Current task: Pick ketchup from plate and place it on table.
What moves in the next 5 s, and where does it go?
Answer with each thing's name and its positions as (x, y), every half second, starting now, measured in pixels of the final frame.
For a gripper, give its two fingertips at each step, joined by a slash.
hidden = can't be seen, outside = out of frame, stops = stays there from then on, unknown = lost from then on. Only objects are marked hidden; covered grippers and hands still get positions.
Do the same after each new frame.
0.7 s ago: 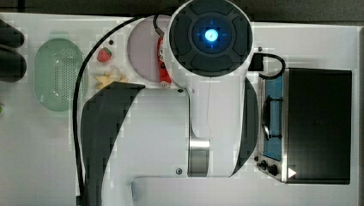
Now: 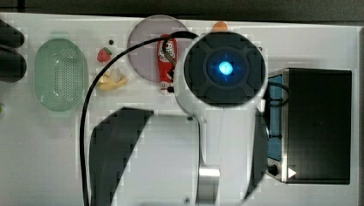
red ketchup bottle: (167, 62) hidden hidden (167, 62) (166, 58) (165, 51) (163, 47) hidden (172, 67) stops
gripper: (209, 112)/(182, 83) (191, 95)/(166, 77) (189, 83)/(163, 75) (193, 72)/(169, 68) (184, 64)/(161, 62) (175, 57)/(156, 56) (174, 52)/(158, 51) (187, 63)/(167, 61) (204, 72)/(183, 63) (204, 105)/(186, 95) (201, 127)/(186, 117)

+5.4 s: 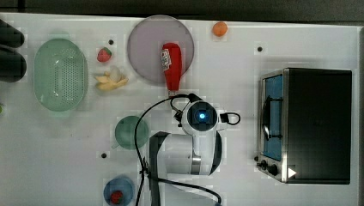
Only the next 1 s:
gripper: (203, 133)/(184, 120) (209, 120)/(187, 105) (215, 96)/(189, 73)

